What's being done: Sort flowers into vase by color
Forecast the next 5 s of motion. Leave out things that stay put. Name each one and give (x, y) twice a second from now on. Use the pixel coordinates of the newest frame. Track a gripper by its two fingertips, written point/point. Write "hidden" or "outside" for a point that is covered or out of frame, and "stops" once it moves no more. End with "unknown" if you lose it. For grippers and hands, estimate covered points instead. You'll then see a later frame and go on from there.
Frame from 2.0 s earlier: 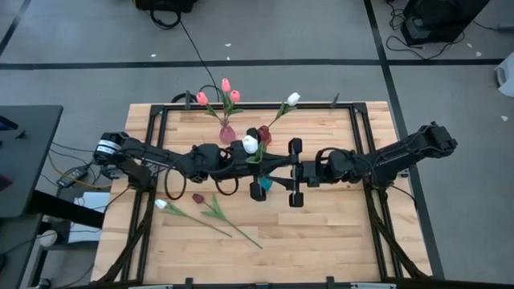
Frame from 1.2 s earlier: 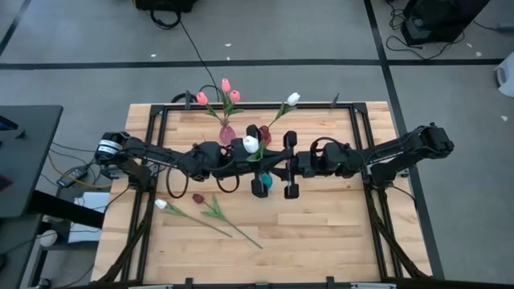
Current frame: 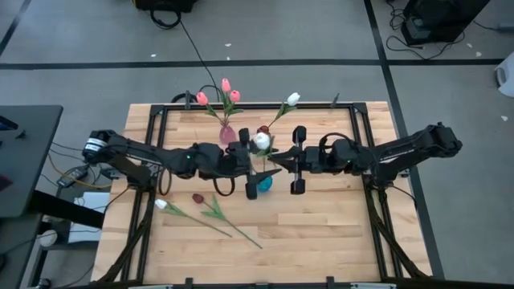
white tulip: (263, 149) (304, 143) (286, 133) (268, 122) (259, 116) (256, 112) (248, 120) stops
robot's left gripper: (278, 149)/(281, 168) (260, 159)/(263, 176) (250, 180)/(251, 196) (237, 181)/(238, 195) (232, 179)/(234, 193) (232, 179)/(234, 193) (228, 178)/(231, 190) (227, 175)/(229, 188) (220, 189)/(219, 203) (225, 210)/(221, 222) (231, 216)/(227, 225)
robot's right gripper: (268, 158)/(268, 157) (298, 157)/(298, 156) (289, 139)/(289, 139) (266, 127)/(266, 126) (257, 121)/(257, 120) (257, 119)/(258, 117) (258, 123)/(261, 118) (274, 132)/(277, 127) (287, 179)/(288, 173) (283, 191)/(284, 186) (279, 194)/(281, 189)

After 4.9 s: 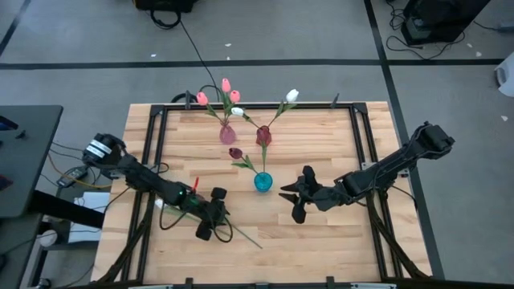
dark red tulip: (222, 218) (223, 213) (224, 208) (225, 204) (227, 203) (223, 193) (218, 182) (217, 182) (218, 185) (224, 187) (237, 188)
robot's left gripper: (230, 215)/(226, 224) (229, 222)/(228, 224) (235, 213)/(235, 214) (243, 204)/(243, 204) (243, 203)/(243, 204) (249, 211)/(247, 219) (246, 219)/(244, 227) (251, 203)/(249, 212) (248, 192)/(247, 201) (250, 191)/(250, 191) (256, 190)/(256, 190)
robot's right gripper: (280, 195)/(281, 189) (279, 194)/(280, 188) (277, 201)/(277, 195) (265, 213)/(265, 202) (263, 209)/(263, 205) (266, 200)/(266, 200) (254, 193)/(254, 193) (255, 196)/(255, 196) (258, 198)/(258, 197) (258, 202)/(261, 196) (262, 201)/(266, 191)

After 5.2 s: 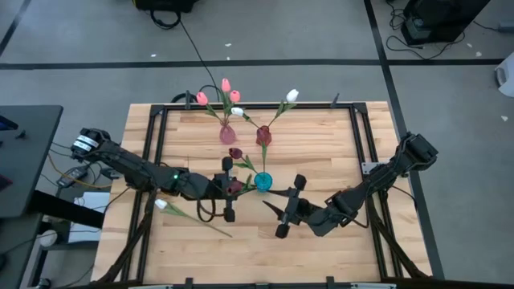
dark red tulip: (243, 188) (248, 177) (252, 169) (251, 174) stops
white tulip: (188, 216) (188, 216) (188, 216) (188, 216) (188, 216) (188, 216) (198, 215) (217, 208) (227, 206) (230, 206) (230, 196)
robot's left gripper: (257, 187)/(257, 187) (261, 177)/(261, 177) (259, 170)/(260, 180) (230, 181)/(229, 193) (196, 207)/(193, 217) (189, 209)/(186, 219) (191, 215)/(191, 216) (222, 209)/(222, 209) (227, 207)/(227, 207) (229, 208)/(229, 208) (234, 213)/(233, 221)
robot's right gripper: (263, 201)/(267, 191) (264, 201)/(268, 191) (264, 202)/(268, 192) (266, 202)/(270, 192) (265, 201)/(269, 191) (263, 201)/(266, 191) (263, 206)/(265, 196) (264, 212)/(264, 202) (264, 213)/(265, 204) (265, 208)/(265, 208) (266, 198)/(266, 198)

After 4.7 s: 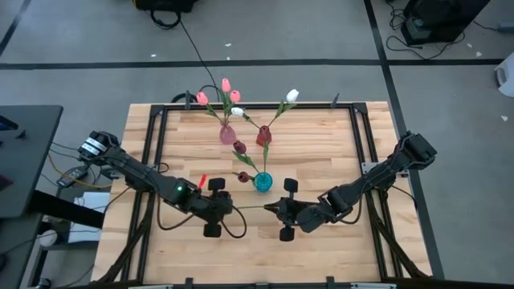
white tulip: (230, 206) (230, 189) (214, 190) (204, 191) (204, 192) (211, 188) (219, 184) (226, 189) (233, 197) (241, 192) (248, 188)
robot's left gripper: (231, 207)/(230, 211) (234, 219)/(233, 227) (242, 220)/(240, 228) (230, 195)/(230, 205) (229, 192)/(229, 201) (242, 188)/(242, 189) (246, 189)/(246, 190) (239, 199)/(239, 199) (241, 213)/(241, 213) (251, 204)/(251, 204) (255, 205)/(255, 205)
robot's right gripper: (265, 207)/(265, 207) (263, 196)/(263, 195) (259, 190)/(259, 190) (268, 204)/(268, 204) (267, 205)/(268, 204) (271, 196)/(277, 187) (265, 211)/(269, 196) (266, 214)/(268, 201) (253, 222)/(253, 206) (246, 210)/(247, 195) (246, 203)/(246, 198)

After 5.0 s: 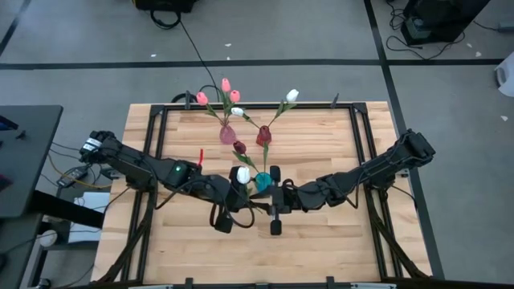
white tulip: (248, 188) (253, 201) (270, 165) (288, 129) (279, 121) (273, 115) (273, 117) stops
robot's left gripper: (255, 205)/(255, 205) (253, 198)/(250, 208) (234, 216)/(231, 226) (217, 194)/(216, 203) (212, 179)/(213, 188) (212, 180)/(213, 189) (212, 181)/(213, 190) (209, 177)/(209, 187) (201, 162)/(202, 171) (192, 155)/(193, 161) (196, 164)/(196, 167)
robot's right gripper: (246, 203)/(246, 198) (253, 206)/(253, 206) (281, 175)/(281, 174) (281, 137)/(281, 137) (271, 123)/(272, 122) (268, 112)/(268, 111) (264, 117)/(265, 115) (273, 123)/(276, 117) (293, 135)/(295, 128) (314, 138)/(316, 132) (328, 137)/(329, 131)

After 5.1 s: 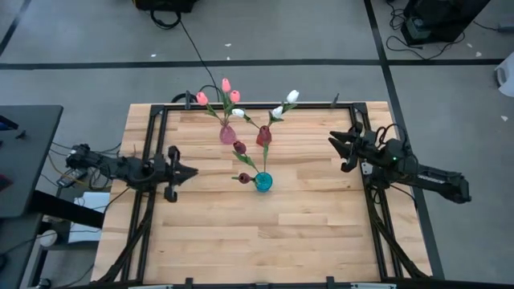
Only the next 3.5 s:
robot's left gripper: (197, 170)/(197, 172) (197, 189)/(197, 190) stops

